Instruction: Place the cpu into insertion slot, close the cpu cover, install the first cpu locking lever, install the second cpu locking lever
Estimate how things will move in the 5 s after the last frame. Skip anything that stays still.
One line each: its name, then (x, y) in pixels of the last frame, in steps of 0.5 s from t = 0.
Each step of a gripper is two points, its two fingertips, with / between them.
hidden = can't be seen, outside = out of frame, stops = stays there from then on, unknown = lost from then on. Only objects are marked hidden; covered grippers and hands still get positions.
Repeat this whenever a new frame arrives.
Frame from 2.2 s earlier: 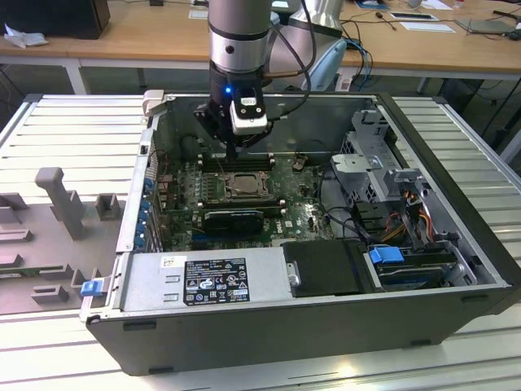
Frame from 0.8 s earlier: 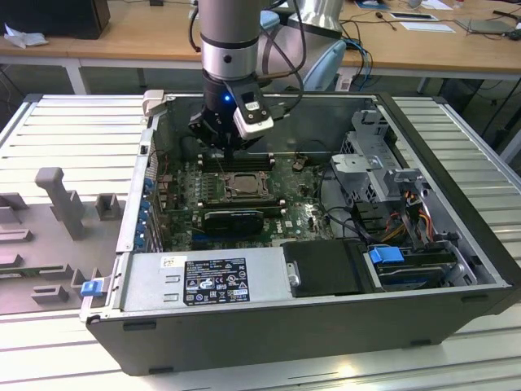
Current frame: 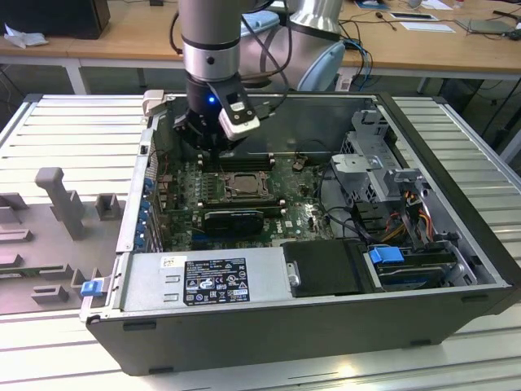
metal CPU locking lever: (218, 162) (218, 162) (218, 162) (218, 162) (231, 164) (241, 166) stops
gripper: (216, 166)/(215, 166) (208, 164)/(207, 164) (207, 160)/(206, 160) (207, 157)/(206, 157) (224, 157)/(223, 157) (232, 158)/(232, 158) (233, 160)/(233, 160) (236, 159)/(236, 159) (237, 160)/(236, 160) (239, 163)/(238, 163) (241, 163)/(241, 163)

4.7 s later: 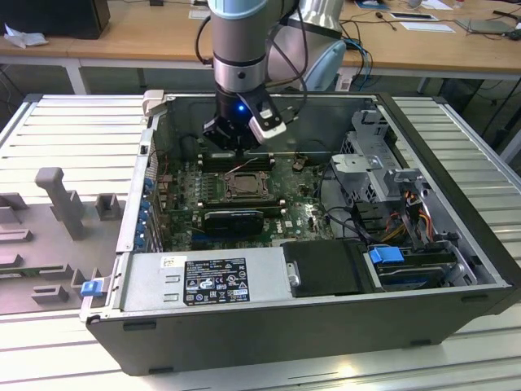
gripper: (240, 163)/(239, 163) (242, 163)/(242, 163) (246, 163)/(245, 163) (249, 163)/(249, 163) (251, 164)/(251, 164) (252, 166)/(252, 166) stops

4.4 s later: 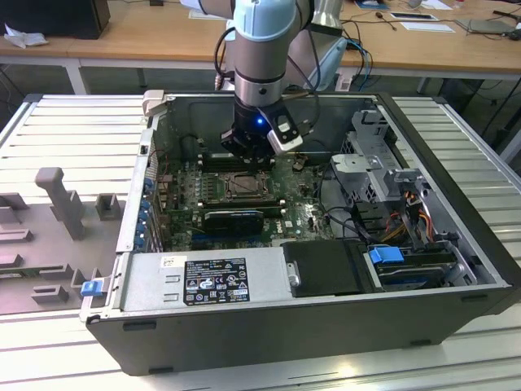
gripper: (253, 171)/(253, 171) (253, 170)/(253, 170) (253, 172)/(253, 172) (253, 174)/(253, 174) (253, 171)/(253, 171) (252, 166)/(252, 166) (248, 162)/(248, 162) (248, 161)/(248, 161) (250, 162)/(250, 162) stops

